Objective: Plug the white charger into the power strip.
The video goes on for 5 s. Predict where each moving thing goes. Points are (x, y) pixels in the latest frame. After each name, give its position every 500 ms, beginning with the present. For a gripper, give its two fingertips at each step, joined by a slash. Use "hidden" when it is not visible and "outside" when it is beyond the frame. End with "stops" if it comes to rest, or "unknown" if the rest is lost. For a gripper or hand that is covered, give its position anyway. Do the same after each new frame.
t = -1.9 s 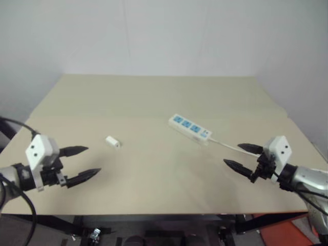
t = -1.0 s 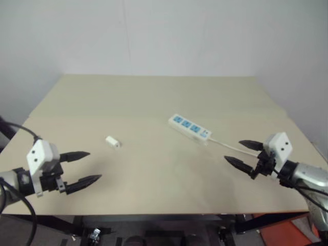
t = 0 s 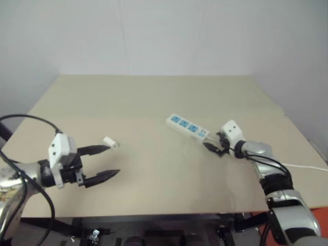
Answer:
white power strip with blue sockets: (188, 129) (188, 129) (190, 132) (180, 143) (175, 149) (175, 149) (175, 149) (175, 149) (174, 149) (173, 151) (170, 163)
left gripper: (111, 148)/(120, 170) (111, 149)/(120, 172) (111, 148)/(120, 171) (113, 147)/(121, 171) (114, 146)/(121, 170) (114, 145)/(121, 169) (115, 144)/(122, 168) (115, 144)/(122, 168) (115, 145)/(122, 169) (115, 144)/(121, 169) (111, 142)/(112, 167)
right gripper: (216, 133)/(203, 143) (210, 139)/(208, 141) (208, 147)/(207, 149) (201, 158)/(200, 160) (195, 159)/(191, 166) (194, 153)/(185, 160) (192, 147)/(180, 155) (191, 146)/(177, 155) (190, 150)/(175, 160) (189, 151)/(175, 162) (185, 157)/(178, 173)

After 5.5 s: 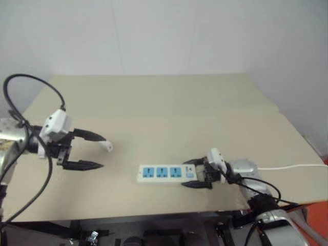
white charger: (106, 145) (106, 145) (107, 144) (108, 143) (110, 143) (110, 143) (111, 143) (117, 138) (122, 132) (139, 134) (156, 140)
white power strip with blue sockets: (167, 174) (163, 171) (165, 172) (167, 172) (169, 172) (170, 172) (171, 173) (167, 171) (163, 169) (161, 171) (159, 172)
left gripper: (107, 140)/(104, 166) (98, 131)/(84, 152) (109, 132)/(89, 151) (114, 135)/(95, 153) (117, 138)/(99, 155) (117, 140)/(106, 155) (116, 143)/(111, 151) (123, 137)/(119, 145) (129, 130)/(126, 139) (147, 130)/(145, 140) (164, 135)/(164, 145)
right gripper: (182, 163)/(181, 183) (178, 161)/(177, 181) (180, 162)/(179, 182) (182, 162)/(180, 182) (184, 163)/(182, 183) (186, 165)/(182, 184) (187, 166)/(183, 185) (183, 163)/(180, 182) (178, 160)/(176, 180) (175, 161)/(174, 181) (174, 162)/(173, 182)

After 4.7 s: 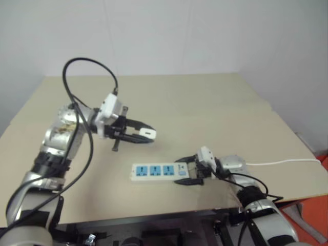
white charger: (147, 135) (162, 143) (166, 159) (168, 164) (169, 167) (169, 167) (168, 167) (167, 168) (166, 170) stops
left gripper: (156, 131)/(154, 141) (170, 137)/(171, 147) (172, 154)/(173, 162) (174, 159)/(175, 167) (174, 161)/(176, 169) (174, 160)/(176, 169) (174, 160)/(175, 169) (173, 162)/(174, 171) (172, 164)/(173, 173) stops

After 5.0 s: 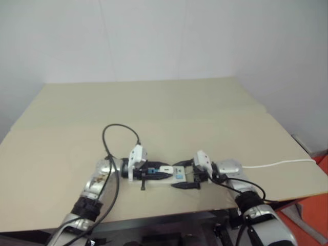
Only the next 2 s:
left gripper: (172, 166)/(173, 175) (169, 165)/(171, 186) (150, 160)/(150, 183) (125, 154)/(125, 178) (101, 148)/(100, 173)
right gripper: (172, 165)/(171, 185) (173, 165)/(171, 186) (188, 160)/(186, 181) (207, 153)/(204, 174) (227, 147)/(222, 168)

